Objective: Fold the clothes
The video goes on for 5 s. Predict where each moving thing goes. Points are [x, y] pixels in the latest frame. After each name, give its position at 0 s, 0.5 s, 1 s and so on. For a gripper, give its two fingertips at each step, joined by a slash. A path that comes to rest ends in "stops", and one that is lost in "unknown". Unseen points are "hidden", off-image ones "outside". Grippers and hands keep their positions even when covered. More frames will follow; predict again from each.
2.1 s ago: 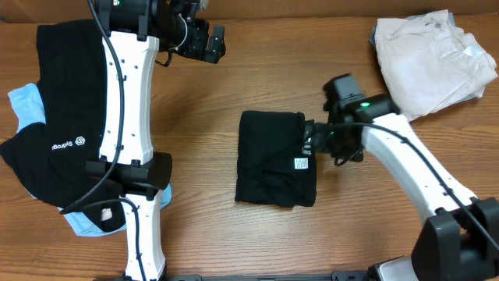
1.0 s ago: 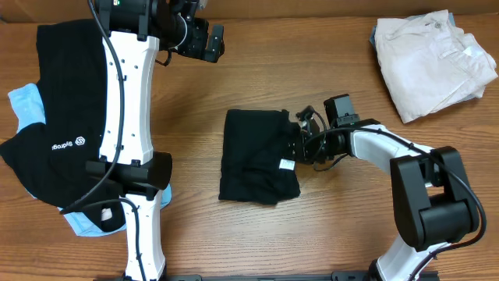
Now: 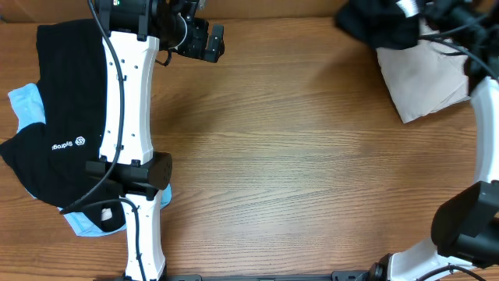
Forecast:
folded black garment with white tag: [379, 20] [406, 28] [422, 42] [431, 50] stops
robot's right gripper: outside [454, 13]/[454, 14] [455, 56]/[464, 80] outside [426, 45]/[459, 57] [446, 27]/[483, 41] outside outside [437, 75]/outside [367, 144]/[409, 143] [353, 160]/[390, 157]

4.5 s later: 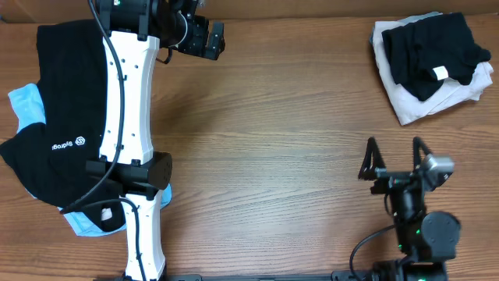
robot's left gripper: [185, 40]/[224, 46] [185, 40]/[224, 46] [185, 40]/[224, 46] [200, 22]/[246, 41] [183, 9]/[239, 36] [169, 54]/[219, 73] [131, 141]/[177, 146] [135, 160]/[177, 162] [137, 165]/[178, 166] stops
robot's right gripper: [369, 141]/[411, 141] [353, 160]/[390, 158] stops

